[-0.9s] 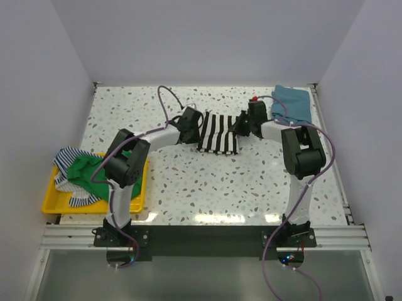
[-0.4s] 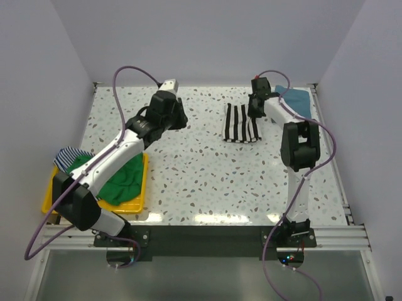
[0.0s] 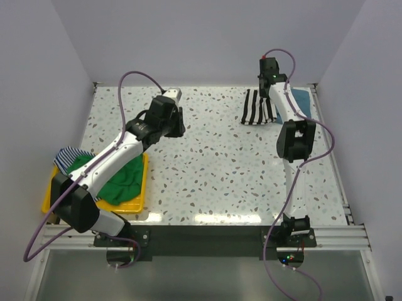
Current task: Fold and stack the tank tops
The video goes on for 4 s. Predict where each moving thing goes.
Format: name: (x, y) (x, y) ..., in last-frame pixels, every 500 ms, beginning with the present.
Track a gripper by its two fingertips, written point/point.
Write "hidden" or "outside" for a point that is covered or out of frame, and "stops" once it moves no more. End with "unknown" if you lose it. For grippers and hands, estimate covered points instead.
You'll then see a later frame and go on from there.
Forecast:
black and white striped tank top: (259, 108) (267, 102) (273, 100) (276, 101) (282, 100) (287, 105) stops
robot's left gripper: (180, 129)/(184, 129) (181, 134)/(185, 134) (182, 136)/(185, 136) (183, 137)/(186, 137) (183, 138)/(187, 138) (184, 139)/(188, 139) (184, 139)/(188, 139) (183, 140)/(188, 141) (177, 160)/(182, 161)
robot's right gripper: (269, 96)/(269, 96) (276, 86)/(276, 86) (279, 82)/(279, 82) (286, 86)/(286, 86) (296, 90)/(297, 90) (300, 99)/(309, 101) (299, 103)/(313, 108) (272, 116)/(287, 121) (226, 154)/(244, 155)

